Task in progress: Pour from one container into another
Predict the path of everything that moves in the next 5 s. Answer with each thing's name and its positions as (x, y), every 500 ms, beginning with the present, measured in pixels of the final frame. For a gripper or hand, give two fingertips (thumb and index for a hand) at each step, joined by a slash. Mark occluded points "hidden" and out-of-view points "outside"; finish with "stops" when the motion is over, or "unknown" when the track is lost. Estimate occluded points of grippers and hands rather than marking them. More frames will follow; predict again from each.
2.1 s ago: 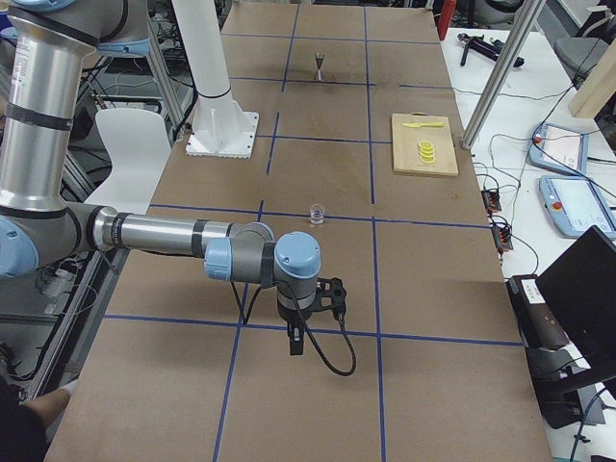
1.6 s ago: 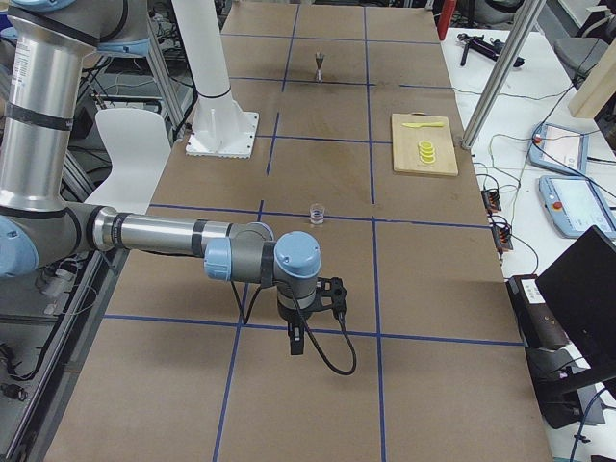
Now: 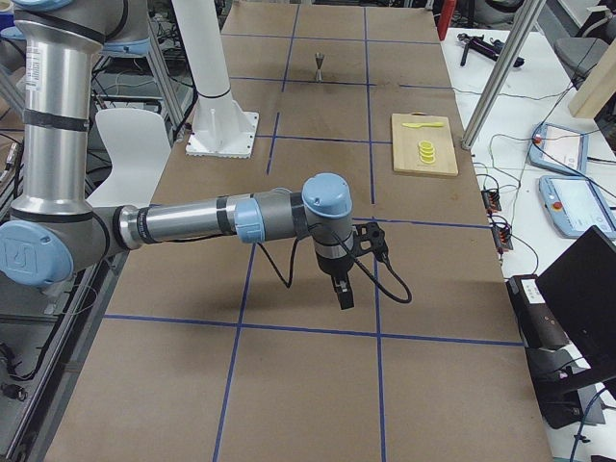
robot's left gripper: outside (368, 4)/(356, 12) (352, 21)/(342, 28) (337, 41)/(329, 48) (326, 51)/(318, 59) (321, 58)/(314, 67) (320, 63)/(313, 72) (320, 67)/(315, 73) stops
robot's right gripper: (336, 274)/(346, 306) (342, 266)/(353, 297) (342, 264)/(353, 295) stops

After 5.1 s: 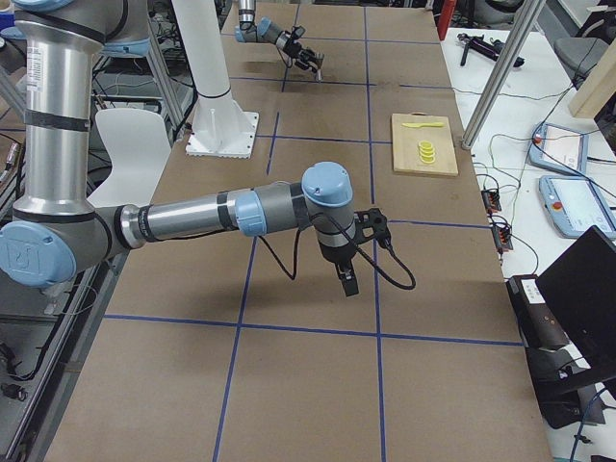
steel jigger: (320, 66) (320, 66) (320, 66) (322, 65) (323, 64) (325, 66) (330, 81) (334, 93) (339, 95) stops
robot's left gripper: (321, 68)/(316, 74) (323, 67)/(319, 73) (323, 70)/(321, 72) (323, 67)/(322, 69) (327, 63)/(325, 65) (326, 73)/(322, 74) (325, 94)/(321, 94) (338, 103)/(333, 103) stops
robot's right gripper: (340, 262)/(350, 293) (340, 262)/(350, 293) (340, 262)/(350, 293) (340, 261)/(351, 292) (342, 258)/(353, 289) (346, 255)/(359, 285) (354, 238)/(366, 267) (355, 207)/(364, 234) (346, 181)/(351, 205) (341, 178)/(343, 199) (331, 181)/(331, 201)

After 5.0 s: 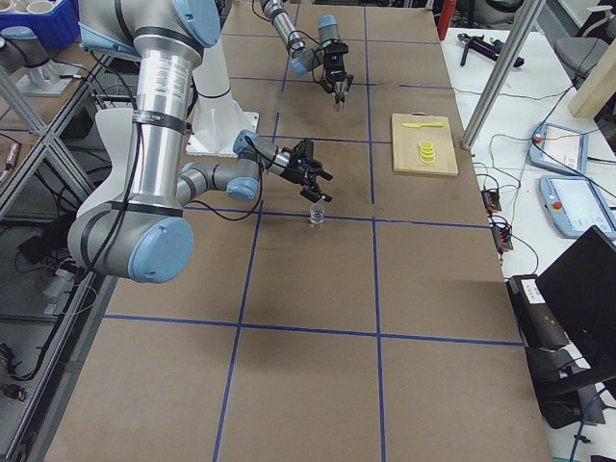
small clear glass cup: (317, 214) (317, 214) (317, 214) (317, 214) (317, 214) (317, 214) (317, 213) (322, 205) (329, 193) (335, 169) (340, 135)
robot's right gripper: (332, 180)/(332, 200) (323, 188)/(322, 206) (320, 193)/(318, 212) (319, 197)/(317, 216) (319, 205)/(317, 223) (321, 211)/(320, 223) (322, 211)/(321, 221) (324, 204)/(324, 213) (332, 188)/(334, 197) (339, 171)/(342, 178) (345, 131)/(349, 136)

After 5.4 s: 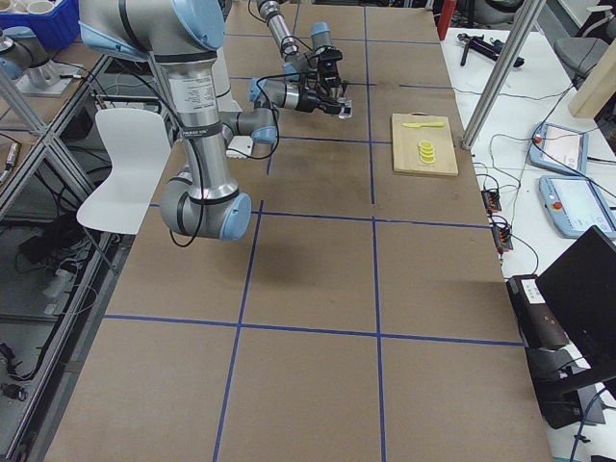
small clear glass cup: (345, 109) (341, 104) (336, 99) (333, 95) (334, 93) (334, 92) (335, 90) stops
robot's right gripper: (346, 109)/(350, 113) (341, 99)/(345, 101) (336, 100)/(340, 101) (333, 99)/(338, 99) (333, 98)/(338, 96) (333, 96)/(338, 93) (335, 94)/(340, 88) (337, 92)/(342, 84) stops

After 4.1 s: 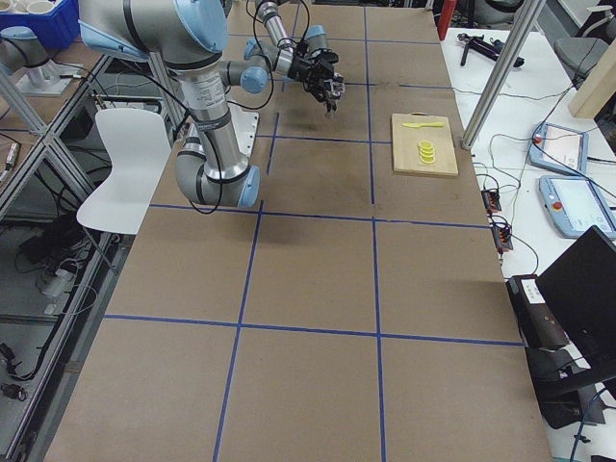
steel jigger: (330, 104) (330, 104) (330, 104) (330, 104) (330, 103) (330, 103) (332, 93) (333, 82) (335, 66) (336, 48) (336, 44)
small clear glass cup: (337, 88) (337, 87) (337, 86) (338, 85) (342, 82) (347, 79) (348, 97) (348, 118) (348, 131) (348, 141) (347, 144)
robot's left gripper: (334, 113)/(329, 114) (334, 113)/(329, 114) (334, 113)/(329, 114) (334, 113)/(329, 113) (334, 113)/(329, 113) (334, 112)/(329, 113) (334, 109)/(329, 110) (337, 96)/(332, 97) (335, 72)/(331, 73) (337, 52)/(334, 53) (344, 46)/(341, 47)
robot's right gripper: (338, 92)/(343, 83) (338, 91)/(343, 82) (338, 91)/(343, 82) (338, 88)/(344, 79) (341, 81)/(346, 73) (347, 81)/(353, 79) (349, 95)/(354, 99) (349, 115)/(355, 120) (348, 137)/(353, 144) stops

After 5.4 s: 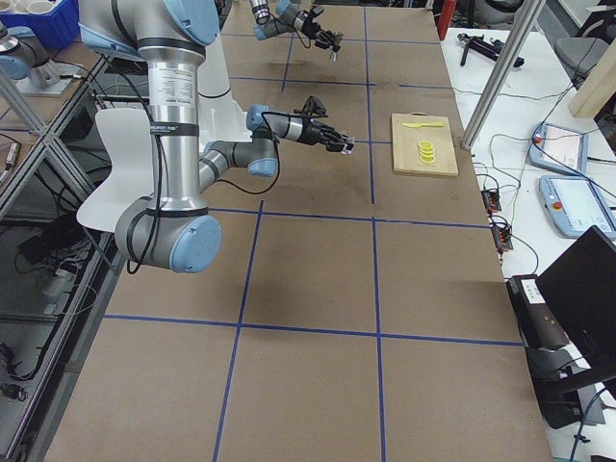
steel jigger: (335, 46) (334, 53) (332, 59) (331, 62) (329, 64) (328, 66) stops
green-handled metal rod tool: hidden hidden hidden hidden hidden (52, 367) (67, 354) (78, 333) (75, 313) (76, 295) (90, 287)
hand on the left: outside outside outside outside outside (53, 357)/(40, 382) (71, 343)/(59, 367) (80, 318)/(69, 338) (68, 292)/(56, 306) (63, 269)/(51, 278) (84, 259)/(75, 266)
hand on the right: outside outside outside outside outside outside outside (29, 269)/(37, 270) (61, 253)/(70, 258) (88, 242)/(97, 250) (99, 243)/(105, 251)
robot's left gripper: (339, 52)/(337, 54) (335, 57)/(334, 59) (335, 63)/(334, 65) (335, 66)/(334, 68) (333, 69)/(332, 71) (331, 70)/(330, 72) (330, 71)/(329, 73) (330, 73)/(328, 76) (331, 70)/(328, 76) (332, 63)/(327, 71) (334, 53)/(330, 61)

